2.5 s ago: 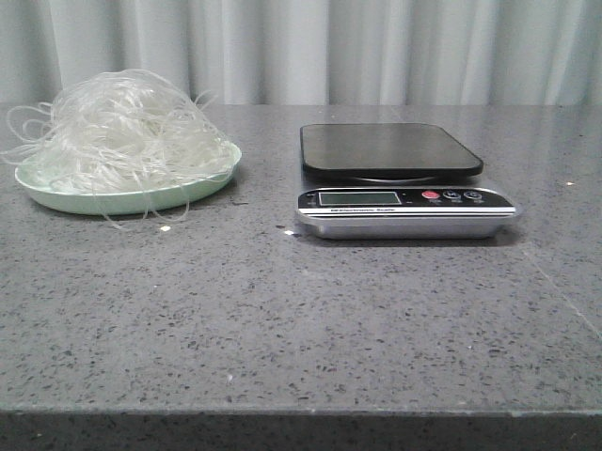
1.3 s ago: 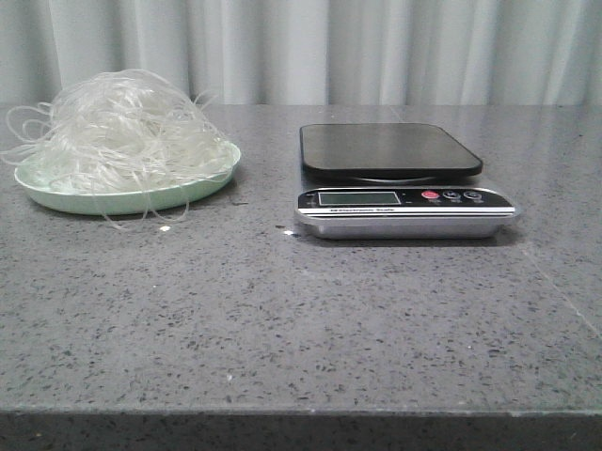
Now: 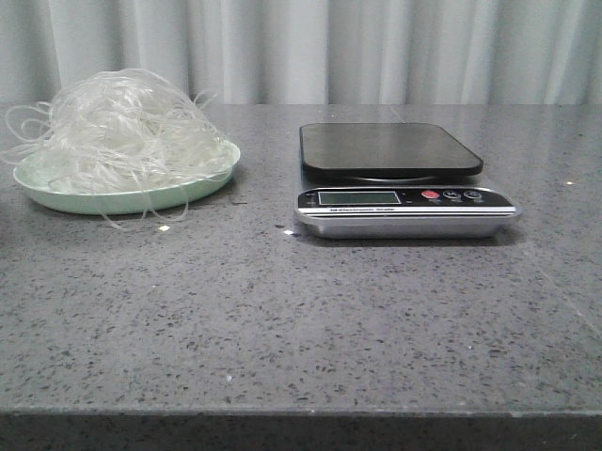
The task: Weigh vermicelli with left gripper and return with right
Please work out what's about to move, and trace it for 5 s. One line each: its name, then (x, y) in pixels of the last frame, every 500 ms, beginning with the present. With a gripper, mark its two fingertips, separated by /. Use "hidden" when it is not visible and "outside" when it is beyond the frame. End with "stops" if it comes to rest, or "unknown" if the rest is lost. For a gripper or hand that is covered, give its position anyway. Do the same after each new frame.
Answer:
white vermicelli bundle: (129, 137) (128, 138) (128, 140) (133, 132) (163, 68) (231, 20) (394, 45) (393, 110) stops
left gripper: outside outside (74, 108)/(148, 108) (78, 131)/(147, 138) outside outside outside (378, 92)/(399, 95) (362, 88)/(403, 96) outside outside

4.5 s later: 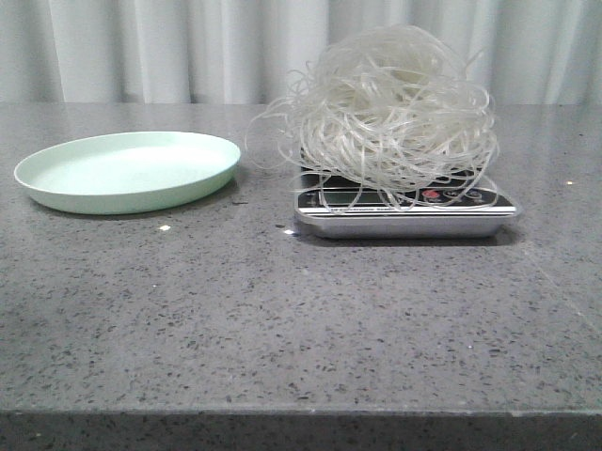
white vermicelli bundle: (393, 113) (393, 113) (393, 113) (393, 113) (393, 113) (393, 113) (393, 115) (393, 120) (392, 124) (356, 100) (297, 58)

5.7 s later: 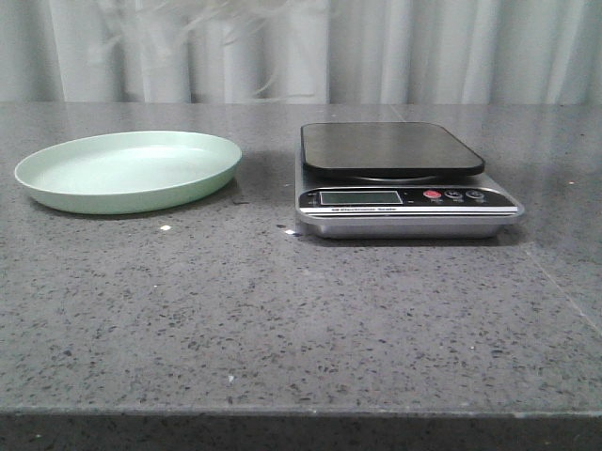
white vermicelli bundle: (214, 0) (172, 69) (129, 137) stops

